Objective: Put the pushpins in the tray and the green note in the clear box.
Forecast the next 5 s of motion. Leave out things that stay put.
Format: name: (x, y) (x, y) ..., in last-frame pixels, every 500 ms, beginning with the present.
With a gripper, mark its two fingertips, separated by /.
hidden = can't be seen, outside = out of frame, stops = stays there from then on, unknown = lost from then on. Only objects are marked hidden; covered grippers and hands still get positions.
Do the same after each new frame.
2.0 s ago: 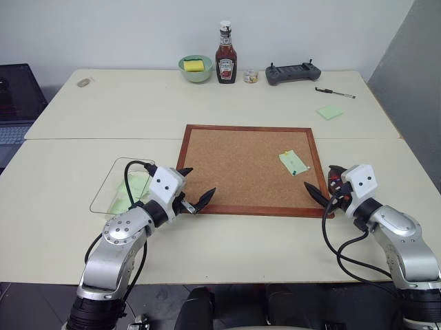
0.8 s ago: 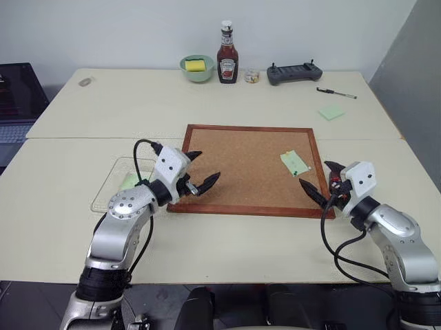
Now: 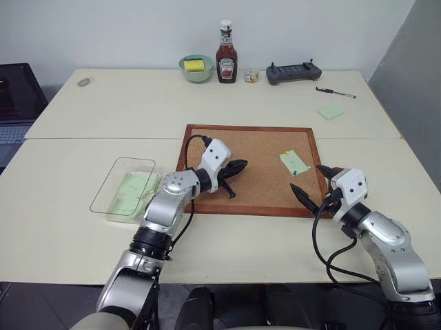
yellow pushpin: (286, 153) (286, 153) (286, 153) (285, 153) hidden hidden hidden hidden hidden (347, 179) hidden
left gripper: (247, 161)/(247, 163) (251, 167)/(251, 169) (250, 167)/(251, 169) (250, 167)/(250, 169) (250, 167)/(250, 169) (250, 168)/(251, 170) (250, 168)/(251, 170) (251, 169)/(251, 171) stops
right gripper: (290, 183)/(316, 166) (285, 161)/(310, 147) (277, 156)/(298, 146) (280, 154)/(288, 149) (283, 150)/(286, 148) (284, 146)/(287, 144) (303, 155)/(305, 153) (334, 173)/(336, 171) (346, 184)/(352, 178) (342, 187)/(358, 174) (307, 172)/(327, 159)

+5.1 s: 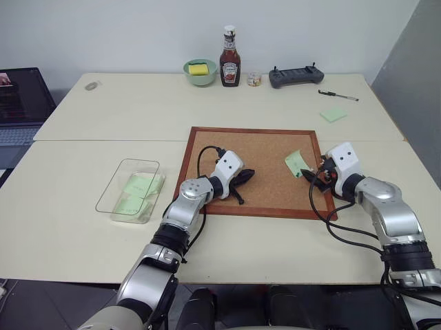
white pushpin: (311, 169) hidden hidden hidden hidden hidden (348, 186) (348, 186) (348, 186) hidden hidden
right gripper: (300, 169)/(321, 156) (305, 167)/(317, 159) (310, 162)/(314, 159) (321, 166)/(323, 163) (334, 176)/(337, 173) (347, 186)/(350, 183) (344, 192)/(361, 179) (345, 188)/(368, 176) (332, 181)/(359, 171) (296, 182)/(316, 168) (290, 177)/(303, 168)

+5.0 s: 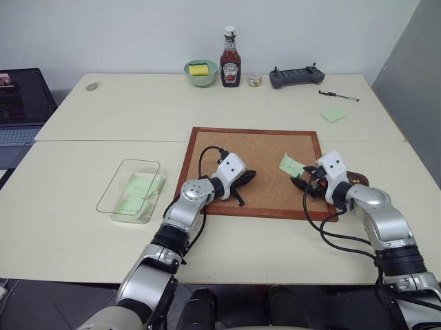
green paper note: (293, 166) (293, 166) (292, 163) (289, 159) (285, 157) (280, 154) (273, 149) (287, 148) (282, 144) (269, 146) (269, 148)
left gripper: (256, 171)/(256, 173) (255, 171)/(256, 173) (255, 170)/(256, 172) (253, 168)/(257, 173) (251, 165)/(264, 175) (254, 159)/(272, 169) (268, 151)/(280, 150) (280, 145)/(282, 143) (275, 162)/(282, 152) (272, 166)/(279, 157) (276, 161)/(279, 157)
right gripper: (290, 177)/(303, 168) (295, 175)/(299, 171) (296, 168)/(298, 166) (294, 159)/(296, 156) (291, 156)/(293, 154) (288, 154)/(289, 151) (284, 148)/(285, 145) (283, 145)/(284, 143) (281, 144)/(283, 142) stops

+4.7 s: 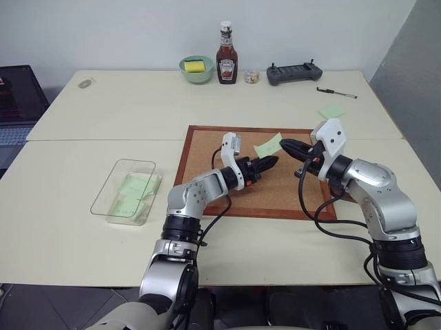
green paper note: (269, 146) (270, 150) (271, 153) (270, 154) (269, 153) (271, 158) (273, 161) (272, 161) (225, 133) (165, 160) (135, 187)
left gripper: (274, 162)/(278, 157) (277, 161)/(280, 157) (279, 160)/(281, 158) (276, 162)/(277, 160) (273, 163)/(275, 161) (275, 167)/(276, 165) (276, 171)/(277, 169) (275, 170)/(276, 168) (227, 143)/(227, 140) (163, 164)/(165, 163) (115, 175)/(132, 175)
right gripper: (279, 142)/(281, 140) (278, 143)/(281, 141) (278, 143)/(280, 141) (279, 142)/(281, 140) (285, 138)/(286, 135) (321, 160)/(322, 158) (346, 184)/(350, 180) (342, 187)/(361, 174) (300, 168)/(320, 141) (247, 188)/(256, 154) (216, 200)/(217, 162)

